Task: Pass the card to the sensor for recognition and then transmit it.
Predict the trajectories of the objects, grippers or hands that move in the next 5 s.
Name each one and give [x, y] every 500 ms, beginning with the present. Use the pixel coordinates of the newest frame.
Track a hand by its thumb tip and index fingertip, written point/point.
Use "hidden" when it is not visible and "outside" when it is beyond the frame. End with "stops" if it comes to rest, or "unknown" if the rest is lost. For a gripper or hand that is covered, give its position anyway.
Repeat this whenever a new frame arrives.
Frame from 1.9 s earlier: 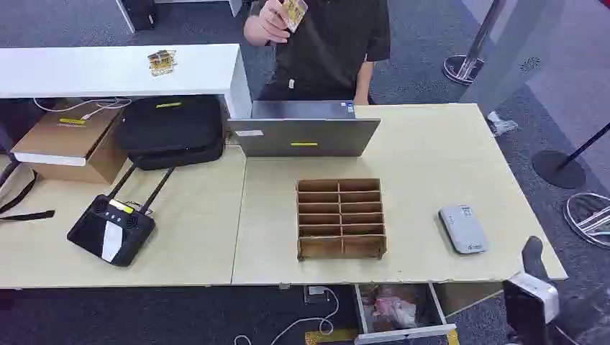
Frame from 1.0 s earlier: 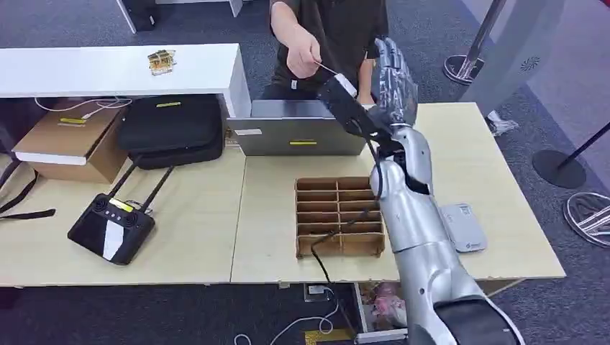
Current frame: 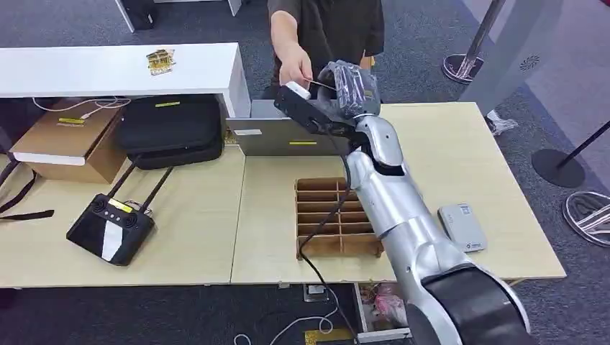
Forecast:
gold patterned card: [319, 84] [314, 83] [309, 91] [316, 91] [346, 90] [401, 132] [456, 174] [502, 209] [480, 220] [461, 219] [449, 220]
five-fingered robot hand: [321, 82]/[328, 73] [315, 86]/[318, 72] [313, 89]/[321, 78] [320, 87]/[333, 76] [351, 87]/[364, 75] [406, 129]/[418, 122] [462, 171]/[472, 169] [508, 207]/[517, 208] [486, 217]/[495, 217] [464, 217]/[473, 214] [453, 218]/[461, 213]

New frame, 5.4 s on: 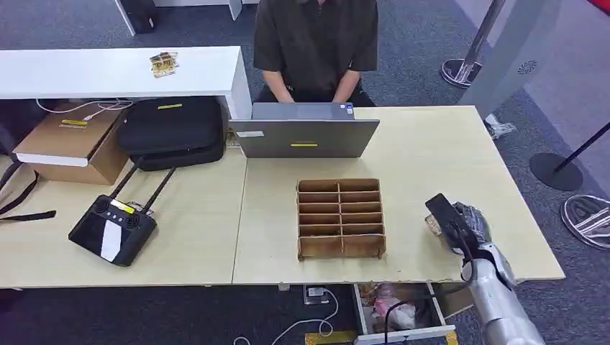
gold patterned card: [440, 222] [446, 192] [444, 170] [419, 128] [383, 70] [349, 60] [308, 54] [254, 57] [212, 59] stops
five-fingered robot hand: [445, 219]/[453, 213] [448, 191]/[457, 183] [444, 170]/[453, 161] [419, 128]/[429, 117] [382, 73]/[390, 58] [346, 67]/[354, 48] [329, 64]/[336, 39] [340, 65]/[348, 32] [362, 66]/[369, 25] [417, 76]/[420, 35] [448, 117]/[452, 73]
human hand on the left: outside outside [279, 50]/[274, 63] [314, 69]/[306, 83] [330, 72]/[323, 88] [325, 58]/[321, 72] [319, 41]/[316, 51] [311, 19]/[306, 23] [304, 2]/[297, 1] outside outside

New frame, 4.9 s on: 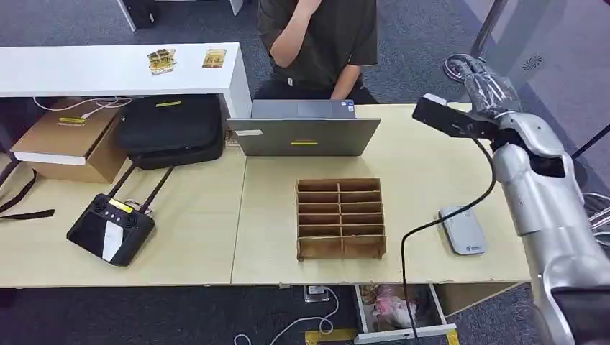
wooden slotted card organizer: [340, 218] [340, 218] [340, 218] [340, 218] [340, 218] [340, 218] [341, 219] [344, 220] [348, 221] [354, 224] [355, 224]
five-fingered robot hand: [446, 104]/[451, 61] [453, 172]/[459, 119] [456, 228]/[463, 169] [430, 241]/[440, 184] [393, 249]/[406, 193] [384, 243]/[396, 190] [366, 233]/[379, 192] [364, 239]/[376, 199] [361, 246]/[372, 207] [370, 245]/[387, 201] [379, 249]/[395, 198]
human hand on the left: outside outside [214, 33]/[207, 42] [208, 39]/[201, 49] stops

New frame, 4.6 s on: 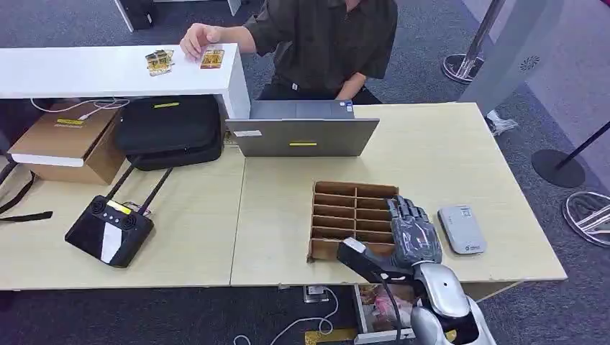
five-fingered robot hand: [372, 244]/[390, 199] [380, 251]/[396, 197] [379, 259]/[396, 213] [378, 259]/[393, 214] [375, 256]/[390, 212] [372, 254]/[384, 208] [368, 255]/[381, 211] [369, 256]/[383, 213] [373, 251]/[382, 226] [377, 247]/[381, 238] [377, 248]/[380, 238]

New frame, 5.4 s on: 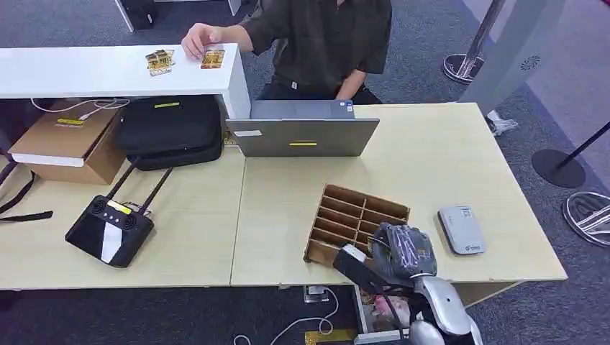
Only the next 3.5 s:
gold patterned card: [381, 243] [465, 198] [486, 194] [484, 183] [417, 96] [376, 53] [369, 61] hidden
five-fingered robot hand: [376, 244]/[379, 235] [457, 201]/[459, 194] [478, 201]/[479, 194] [480, 189]/[481, 183] [414, 98]/[417, 89] [372, 54]/[377, 43] [369, 65]/[373, 53] [369, 69]/[388, 25]
human hand on the left: [209, 42]/[203, 52] [212, 33]/[206, 41] [304, 57]/[300, 68] [325, 76]/[322, 89] [359, 46]/[352, 72] [372, 39]/[365, 63] [364, 56]/[359, 66] [296, 14]/[289, 14]

